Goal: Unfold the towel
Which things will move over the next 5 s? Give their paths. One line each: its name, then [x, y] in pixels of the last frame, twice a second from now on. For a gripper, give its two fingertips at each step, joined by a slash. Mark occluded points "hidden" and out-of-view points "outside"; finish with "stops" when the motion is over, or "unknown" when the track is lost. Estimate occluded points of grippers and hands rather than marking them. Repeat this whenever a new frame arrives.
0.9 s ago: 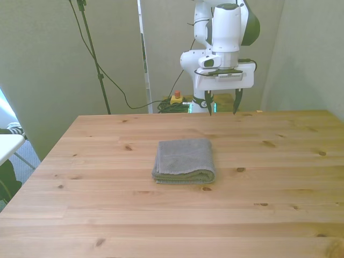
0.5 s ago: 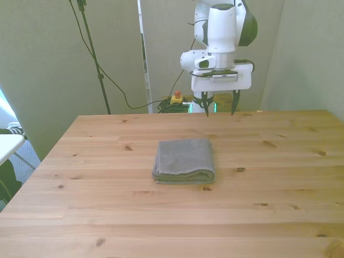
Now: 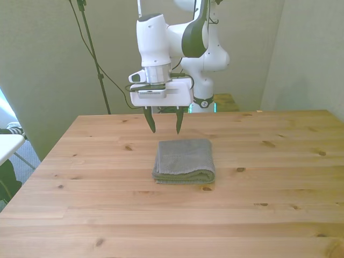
gray towel: [184, 161] [184, 161] [184, 161] [184, 161] [184, 161] [185, 161] [185, 161] [185, 161] [185, 161] [187, 161] [197, 162]
gripper: [155, 130]/[177, 131] [160, 137]/[180, 135] [159, 144]/[179, 140] [160, 143]/[180, 139] [161, 140]/[181, 136] [161, 143]/[182, 139] [162, 143]/[182, 139] [168, 142]/[176, 141] [170, 141]/[171, 140] [186, 138]/[186, 138] [252, 131]/[252, 131]

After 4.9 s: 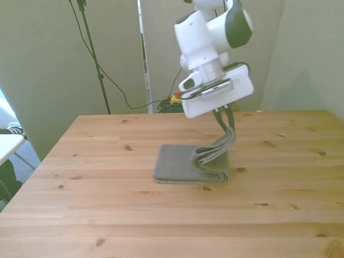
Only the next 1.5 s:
gray towel: [195, 162] [207, 161] [220, 161] [232, 160]
gripper: [237, 133]/[237, 133] [269, 136]/[269, 136] [266, 132]/[269, 129] [257, 129]/[266, 121]

